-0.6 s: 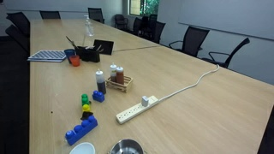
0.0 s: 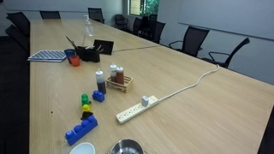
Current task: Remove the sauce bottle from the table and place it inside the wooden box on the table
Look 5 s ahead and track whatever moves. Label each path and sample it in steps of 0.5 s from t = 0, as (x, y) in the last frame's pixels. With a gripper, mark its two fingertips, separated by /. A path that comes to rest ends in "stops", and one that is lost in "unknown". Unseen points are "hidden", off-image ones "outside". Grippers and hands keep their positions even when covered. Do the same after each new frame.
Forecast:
gripper: outside (42, 93)/(31, 61) (71, 92)/(55, 73) (75, 90)/(59, 73) (90, 78)/(73, 74) (100, 76)/(84, 73) (99, 75)/(83, 72) (96, 72)/(81, 71) (106, 71)/(92, 72) (112, 77)/(98, 77) (112, 81)/(99, 81)

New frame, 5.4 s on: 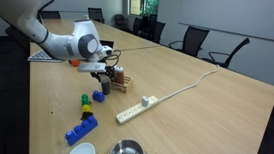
dark sauce squeeze bottle: (105, 83) (106, 83) (107, 82) (103, 77) (95, 63) (102, 57) (110, 51) (120, 54) (122, 57) (122, 63) (122, 67)
gripper: (112, 81)/(101, 81) (110, 81)/(104, 81) (110, 79)/(103, 79) (107, 76)/(100, 75) (99, 60)/(91, 60) (100, 54)/(93, 54) (114, 50)/(107, 51) (123, 54)/(117, 54) (125, 56)/(119, 56) (125, 62)/(119, 63) (125, 65)/(119, 65)

